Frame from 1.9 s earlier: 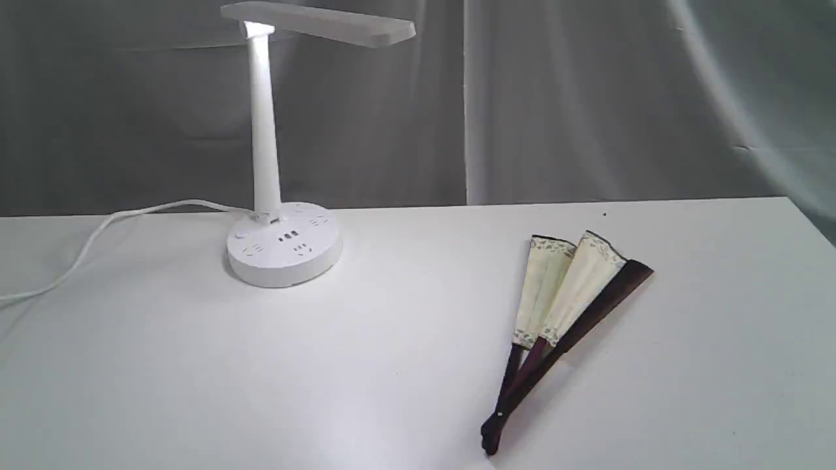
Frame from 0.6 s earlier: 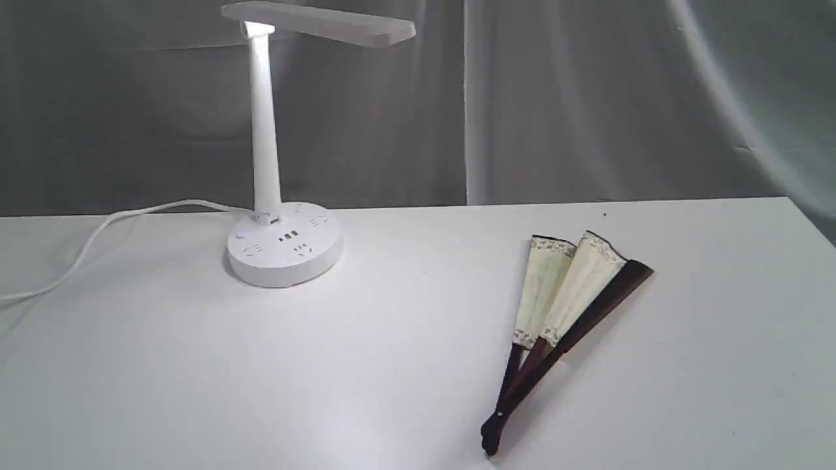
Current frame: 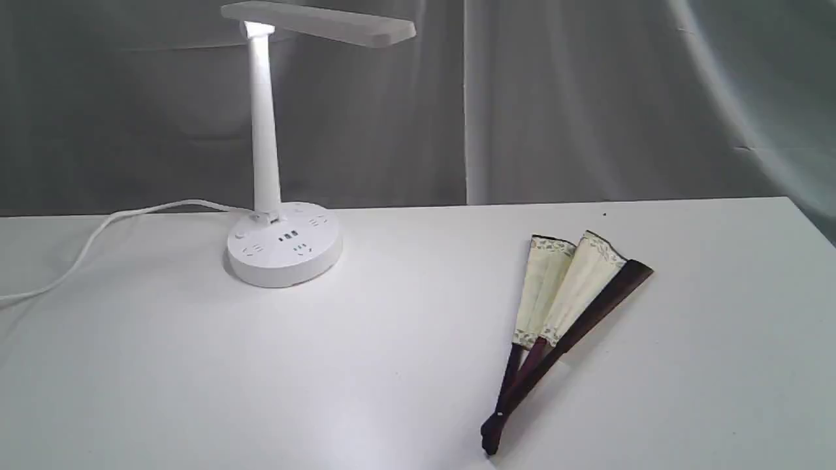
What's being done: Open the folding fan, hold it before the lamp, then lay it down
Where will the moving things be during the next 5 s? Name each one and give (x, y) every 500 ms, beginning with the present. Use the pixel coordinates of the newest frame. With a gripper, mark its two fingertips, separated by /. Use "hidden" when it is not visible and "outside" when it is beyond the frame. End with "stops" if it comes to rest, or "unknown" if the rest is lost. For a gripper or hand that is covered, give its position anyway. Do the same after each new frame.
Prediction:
left gripper: outside outside (61, 336)/(37, 371) (183, 385)/(148, 409) (287, 406)/(237, 421) (309, 385)/(263, 406) (329, 365)/(284, 391) (335, 363)/(286, 390) (341, 362)/(289, 389) stops
right gripper: outside outside (778, 345)/(796, 374) (711, 354)/(712, 394) (659, 344)/(659, 398) (598, 346)/(641, 379) (580, 336)/(608, 374) (567, 330)/(590, 368) (554, 325)/(572, 363) (553, 322)/(567, 353) (553, 319)/(563, 342)

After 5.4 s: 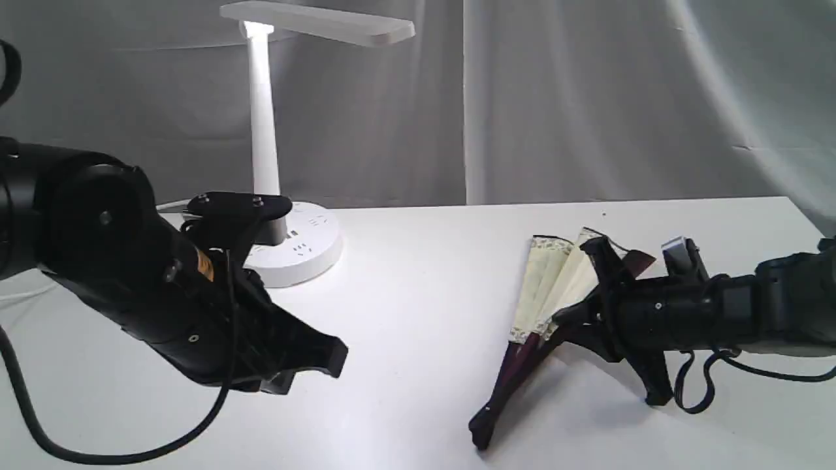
folding paper fan: (560, 311) (554, 317) (551, 261) (590, 281) (628, 300) (633, 311) (632, 311) (632, 311) (632, 311) (621, 314) (593, 324)
left gripper: (344, 359)/(291, 385) (345, 356)/(291, 383) (353, 333)/(306, 355) (396, 346)/(335, 366) (439, 359)/(364, 376) (443, 351)/(375, 349) (411, 344)/(373, 286) (447, 322)/(416, 289) (499, 297)/(471, 309) (531, 282)/(507, 322) (533, 283)/(515, 325)
right gripper: (553, 317)/(559, 334) (546, 319)/(551, 330) (549, 264)/(553, 275) (589, 296)/(594, 310) (629, 329)/(636, 344) (637, 343)/(643, 358) (636, 343)/(643, 359) (636, 343)/(643, 359) (636, 343)/(643, 359) (626, 347)/(632, 363) (600, 358)/(604, 374)

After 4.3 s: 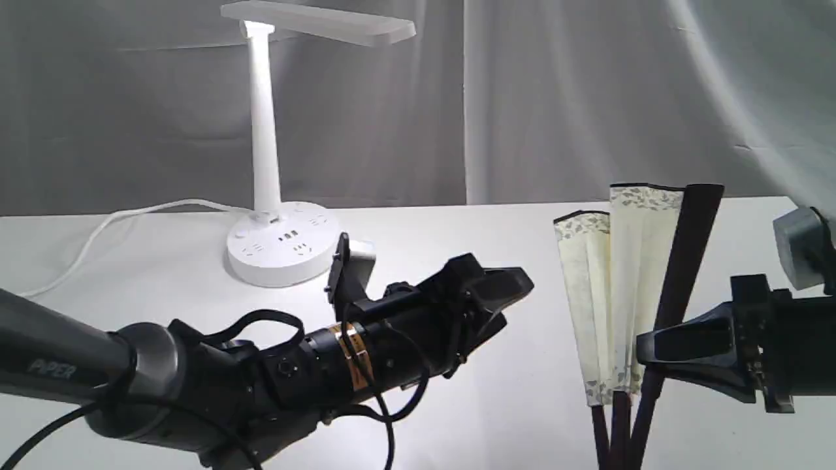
folding paper fan: (632, 311) (604, 320) (579, 329) (566, 336) (561, 338) (563, 338) (564, 338) (563, 333) (565, 315) (581, 290) (581, 265)
left gripper: (530, 282)/(504, 321) (533, 283)/(512, 324) (535, 286)/(520, 325) (537, 297)/(527, 317) (537, 299)/(530, 310) (534, 295)/(528, 304) (531, 291)/(527, 299) (530, 287)/(526, 295) (521, 264)/(518, 272) (490, 238)/(486, 247) (432, 234)/(428, 243)
right gripper: (636, 343)/(643, 359) (610, 354)/(615, 370) (587, 363)/(591, 380) (574, 370)/(579, 386) (569, 355)/(574, 369) (569, 323)/(572, 335) (568, 292)/(570, 302) (568, 282)/(571, 292) (581, 267)/(583, 277) (627, 236)/(630, 245) (688, 219)/(690, 228)

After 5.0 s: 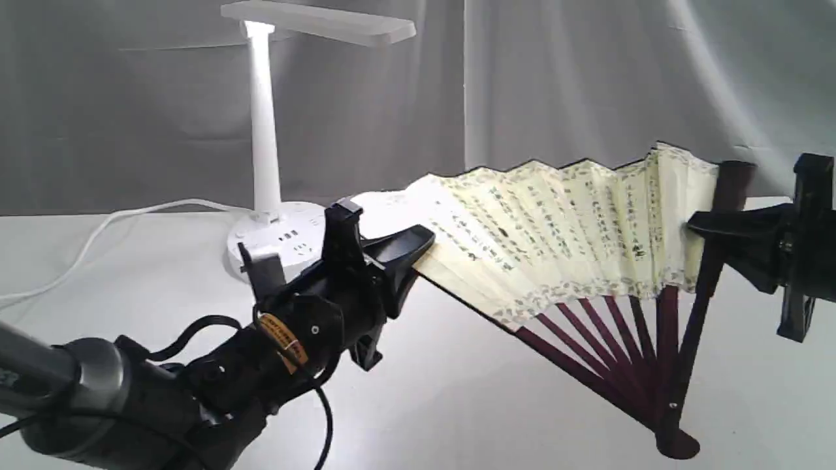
folding paper fan: (581, 265) (538, 228) (528, 231) (524, 220) (521, 222) (512, 211) (497, 205) (469, 204) (439, 204) (421, 195) (421, 183)
left gripper: (432, 234)/(428, 243) (355, 210)/(353, 222) (340, 223)/(337, 236) (318, 233)/(316, 246) (312, 235)/(311, 248) (304, 218)/(302, 231) (290, 211)/(289, 224) (257, 215)/(256, 228) (220, 221)/(218, 234) (192, 222)/(191, 235) (182, 220)/(181, 233)
right gripper: (688, 219)/(690, 228) (708, 214)/(711, 223) (720, 214)/(724, 224) (754, 215)/(760, 226) (753, 217)/(759, 229) (751, 214)/(758, 226) (741, 208)/(747, 220) (718, 203)/(725, 216) (694, 199)/(700, 212) (683, 185)/(689, 198) (689, 169)/(695, 183)

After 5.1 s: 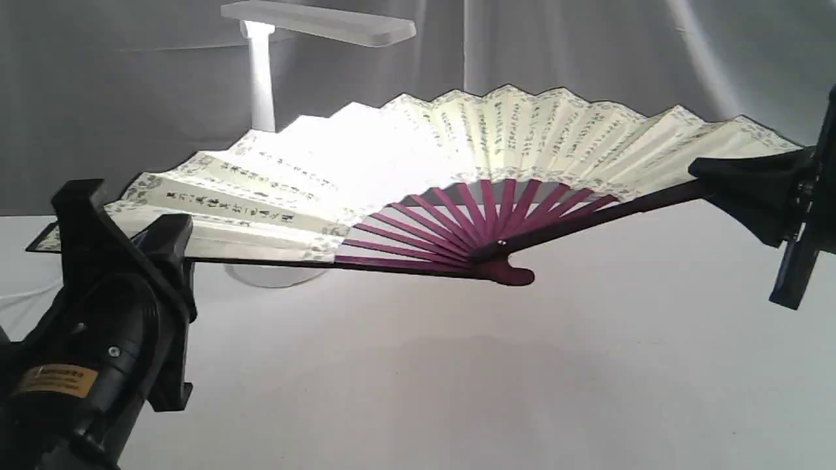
folding paper fan: (421, 180) (391, 194) (375, 188) (365, 177) (333, 146) (319, 133) (317, 132) (317, 132) stops
left gripper: (180, 219)/(179, 232) (150, 233)/(148, 246) (119, 216)/(117, 231) (104, 207)/(103, 221) (59, 190)/(58, 205) (41, 183)/(40, 197) stops
right gripper: (690, 166)/(696, 180) (652, 172)/(658, 186) (642, 171)/(648, 186) (638, 168)/(644, 183) (595, 127)/(601, 143) (577, 111)/(584, 127) stops

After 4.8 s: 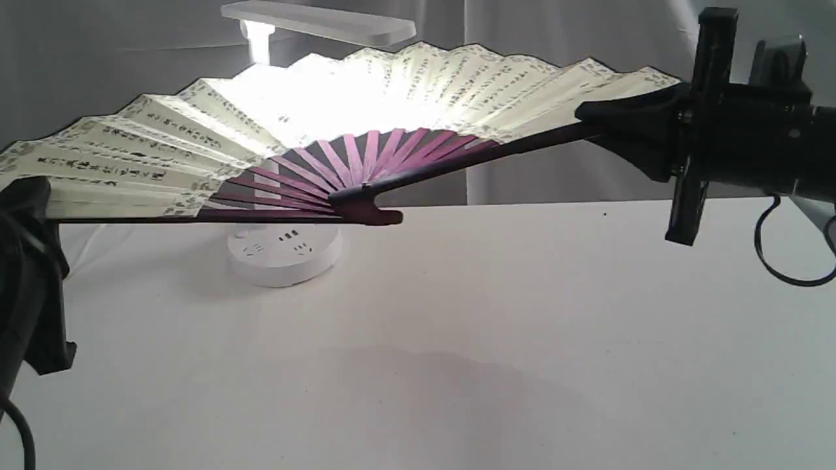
folding paper fan: (317, 133) (327, 144) (342, 173) (364, 222) (403, 260) (472, 304) (512, 311) (522, 322) (528, 329) (527, 331) (521, 347)
left gripper: (39, 181)/(38, 196) (47, 189)/(46, 202) (64, 208)/(63, 221) (90, 246)/(88, 258) (145, 284)/(143, 296) (255, 322)/(252, 333) (302, 329)/(299, 339) (304, 326)/(301, 338) (307, 323)/(313, 344) (279, 301)/(296, 323) (225, 269)/(249, 289)
right gripper: (575, 110)/(583, 125) (576, 117)/(583, 132) (579, 143)/(585, 157) (584, 186)/(590, 201) (616, 224)/(621, 239) (692, 274)/(698, 287) (720, 289)/(725, 302) (724, 301)/(730, 314) (729, 309)/(735, 322) (731, 314)/(737, 327) (736, 322)/(743, 336)

